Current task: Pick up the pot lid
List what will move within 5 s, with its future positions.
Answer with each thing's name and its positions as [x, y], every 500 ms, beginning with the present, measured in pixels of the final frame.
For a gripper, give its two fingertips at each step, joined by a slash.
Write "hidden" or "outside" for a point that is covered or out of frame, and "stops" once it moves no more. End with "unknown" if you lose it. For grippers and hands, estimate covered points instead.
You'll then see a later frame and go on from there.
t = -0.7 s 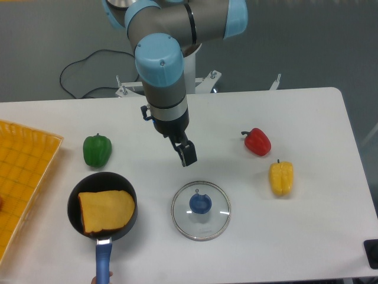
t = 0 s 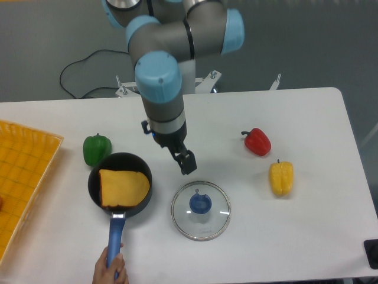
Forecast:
black saucepan with blue handle: [120, 193] [119, 183] [119, 173] stops
yellow bread slice: [123, 188] [123, 177] [124, 165] stops
gripper: [185, 170]/[165, 145] [193, 182]/[170, 162] [205, 179]/[176, 167] [211, 188]/[180, 180] [217, 205]/[185, 197] [222, 206]/[191, 200] [221, 207]/[189, 201] [220, 207]/[189, 202] [217, 207]/[188, 202] [212, 207]/[189, 203] [208, 207]/[192, 204]

